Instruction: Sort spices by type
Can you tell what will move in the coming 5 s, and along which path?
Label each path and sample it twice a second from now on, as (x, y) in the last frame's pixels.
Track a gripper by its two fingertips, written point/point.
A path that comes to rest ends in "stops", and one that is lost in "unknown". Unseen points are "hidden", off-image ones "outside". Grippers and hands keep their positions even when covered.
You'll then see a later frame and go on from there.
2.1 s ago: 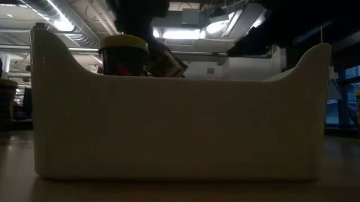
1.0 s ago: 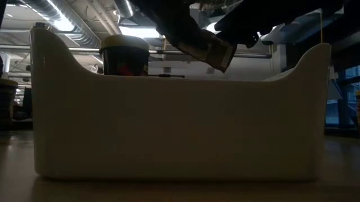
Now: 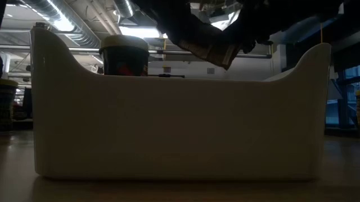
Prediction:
brown spice packet: (212, 48) (219, 40) (228, 34) (255, 18) (283, 3) (283, 0) (269, 1) (248, 4) (248, 1) (245, 12) (242, 29)
robot's left gripper: (207, 44)/(207, 44) (211, 39)/(211, 38) (218, 28)/(220, 23) (198, 30)/(200, 23) (208, 27)/(211, 19) (218, 21)/(221, 9) (234, 7)/outside outside outside (235, 8)/(235, 7) (236, 27)/(236, 27)
robot's right gripper: (209, 38)/(209, 41) (213, 37)/(212, 39) (228, 26)/(228, 29) (265, 6)/(263, 10) outside outside outside outside outside outside (237, 5)/(234, 22)

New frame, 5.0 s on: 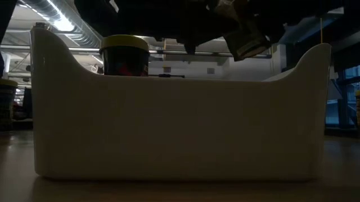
robot's left gripper: (236, 27)/(236, 27) (236, 28)/(236, 28) (236, 28)/(237, 27) (234, 30)/(236, 22) (227, 34)/(229, 27) (227, 34)/(229, 27) (229, 28)/(230, 22) (231, 18)/(232, 10) (231, 17)/(233, 9) (233, 14)/(235, 4) (305, 25)/(316, 13)
robot's right gripper: (237, 5)/(234, 22) (228, 14)/(226, 24) (226, 14)/(226, 14) (235, 8)/(235, 8) outside outside outside outside outside outside outside

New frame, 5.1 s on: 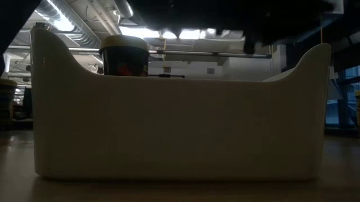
robot's left gripper: (322, 20)/(335, 6) outside outside outside outside outside outside (275, 22)/(281, 14) (184, 13)/(185, 7) (120, 33)/(120, 29) (105, 49)/(106, 47)
robot's right gripper: outside outside outside outside outside outside outside outside outside (283, 25)/(283, 29) (261, 59)/(266, 60)

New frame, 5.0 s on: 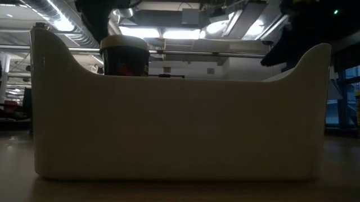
robot's left gripper: (105, 49)/(106, 47) (98, 61)/(100, 59) (108, 68)/(108, 68) (104, 70)/(106, 69) (85, 88)/(88, 91) (74, 107)/(77, 111) (74, 116)/(77, 121) (73, 130)/(75, 134) (95, 116)/(96, 117) (137, 74)/(140, 69) (178, 34)/(180, 22)
robot's right gripper: (261, 59)/(266, 60) (256, 79)/(261, 74) (256, 80)/(261, 75) (258, 81)/(262, 76) (260, 83)/(263, 77) (260, 83)/(263, 77) (260, 83)/(263, 77) (260, 84)/(264, 78) (260, 84)/(264, 78) (260, 84)/(264, 78) (251, 75)/(255, 72)

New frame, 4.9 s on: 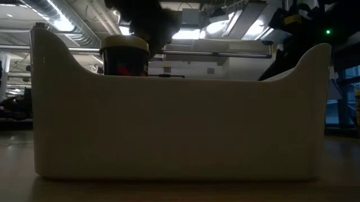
dark spice jar with yellow lid: (157, 37) (185, 34) (203, 33) (204, 35) (205, 36) (206, 31) (208, 24) (209, 22) (209, 26) (212, 23) (228, 33)
robot's left gripper: (171, 40)/(173, 29) (206, 22)/(208, 9) (222, 25)/(224, 14) (222, 23)/(225, 12) (221, 23)/(224, 13) (223, 20)/(226, 10) (225, 12)/(228, 1) (225, 10)/outside (224, 13)/outside (198, 18)/(198, 2) (173, 36)/(171, 21)
robot's right gripper: (255, 79)/(259, 75) (234, 48)/(236, 52) (227, 9)/(227, 21) (227, 6)/(227, 19) outside/(222, 8) outside outside/(212, 4) outside/(206, 2) outside/(207, 3) outside/(207, 3) outside

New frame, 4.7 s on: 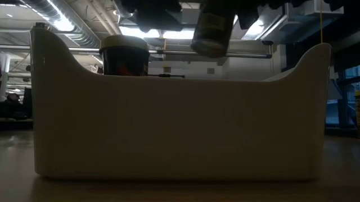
dark spice jar with yellow lid: (217, 16) (237, 48) (237, 91) (236, 101) stops
robot's left gripper: (180, 28)/(179, 12) (174, 36)/(172, 21) (173, 37)/(172, 22) (173, 37)/(172, 22) (173, 37)/(172, 22) (171, 48)/(173, 38) (130, 67)/(131, 63) (64, 54)/(61, 51) (34, 43)/(18, 37) (33, 43)/(17, 37) outside
robot's right gripper: outside outside/(219, 16) (235, 39)/(216, 57) (231, 53)/(212, 69) outside/(216, 19) outside/(230, 15) (231, 11)/(230, 17) (231, 11)/(230, 17) (232, 11)/(230, 18) (233, 13)/(231, 19) (233, 15)/(231, 20)

